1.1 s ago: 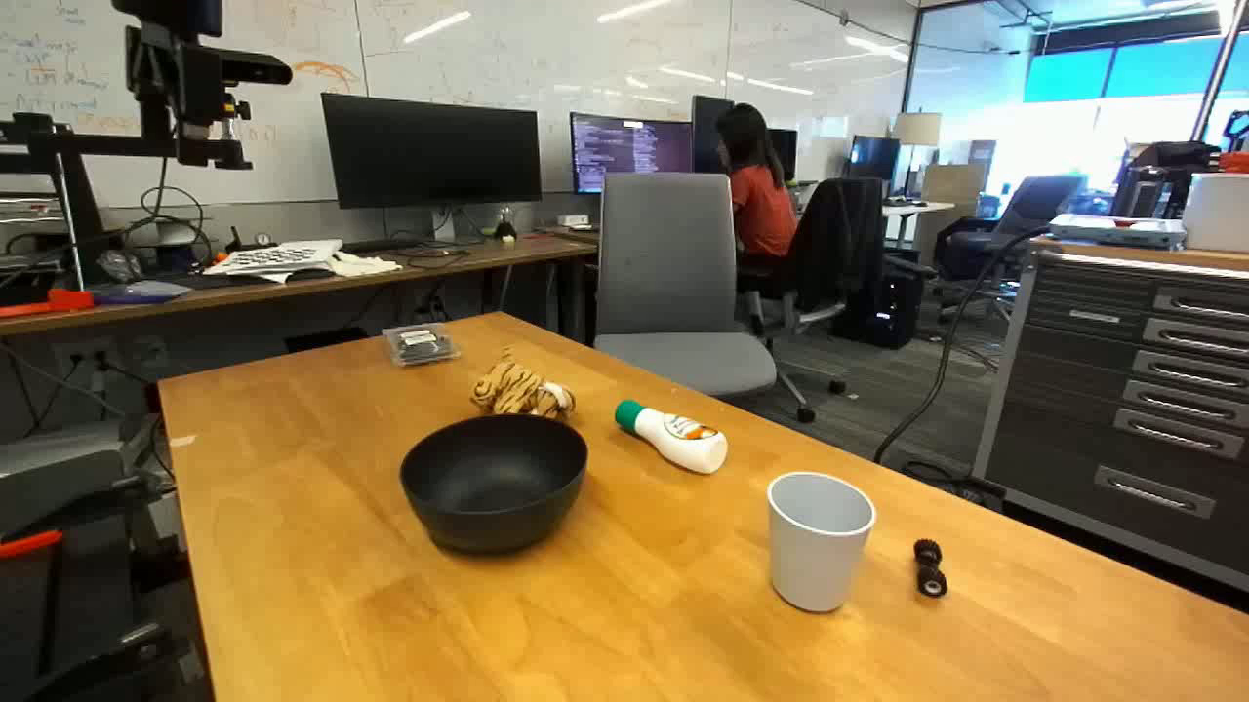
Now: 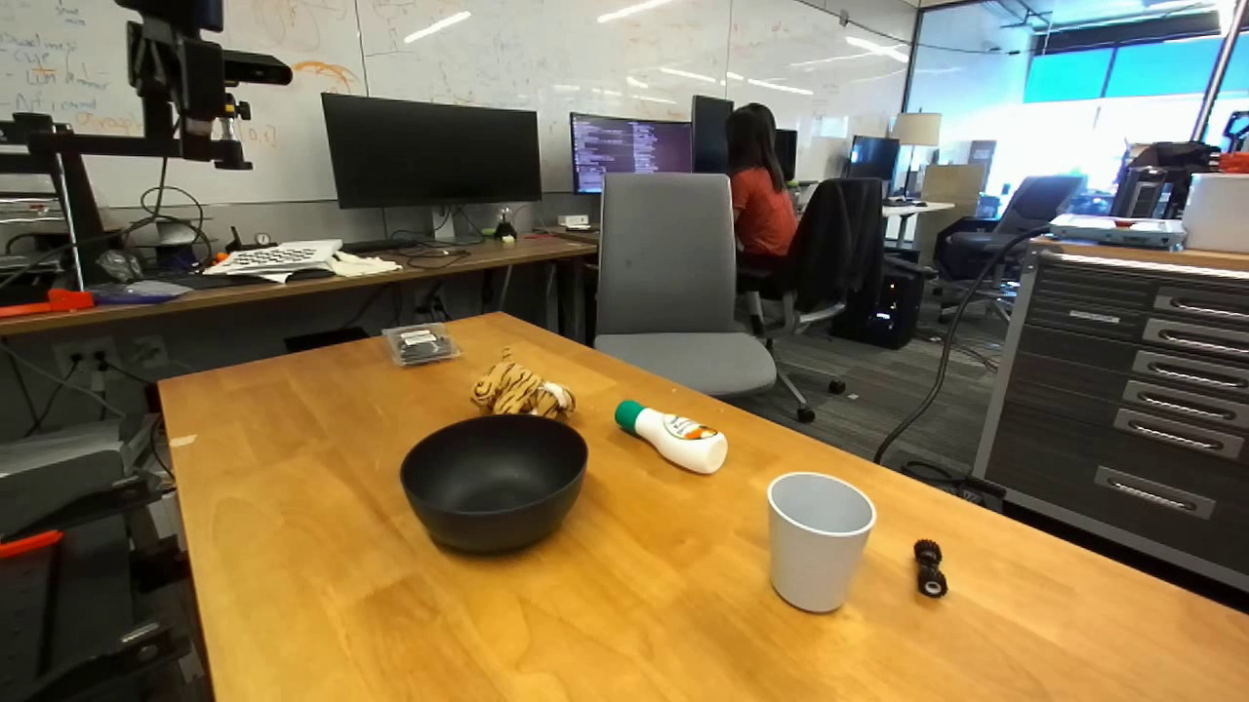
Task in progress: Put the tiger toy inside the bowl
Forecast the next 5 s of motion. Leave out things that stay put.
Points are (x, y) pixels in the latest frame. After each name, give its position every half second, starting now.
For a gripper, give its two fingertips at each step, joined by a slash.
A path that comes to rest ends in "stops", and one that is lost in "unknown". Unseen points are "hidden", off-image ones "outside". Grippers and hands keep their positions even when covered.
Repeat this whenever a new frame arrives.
gripper: (197, 158)/(162, 141) (197, 158)/(162, 141) (195, 163)/(161, 146) (263, 164)/(226, 150) (356, 184)/(323, 170) (434, 220)/(404, 205) (473, 271)/(444, 256) (491, 314)/(463, 296) (493, 360)/(466, 339) (505, 382)/(479, 359) (503, 390)/(492, 379)

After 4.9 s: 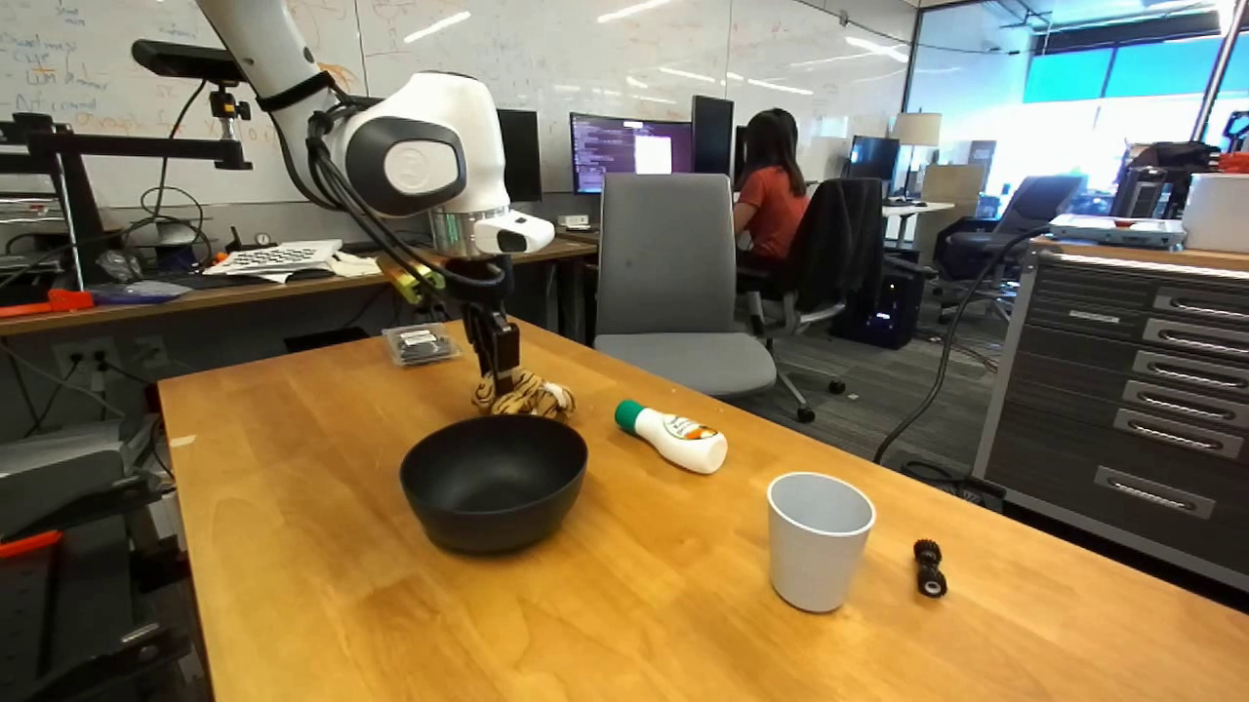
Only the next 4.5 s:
striped plush tiger toy: (523, 394) (521, 383) (527, 308) (512, 265) (489, 324) (471, 390) (468, 462) stops
gripper: (504, 391)/(490, 377) (501, 377)/(497, 373) (505, 298)/(502, 296) (493, 221)/(490, 220) (476, 276)/(474, 275) (441, 371)/(439, 368) (454, 419)/(449, 404) (468, 386)/(457, 357) (442, 277)/(423, 257) (366, 224)/(344, 206)

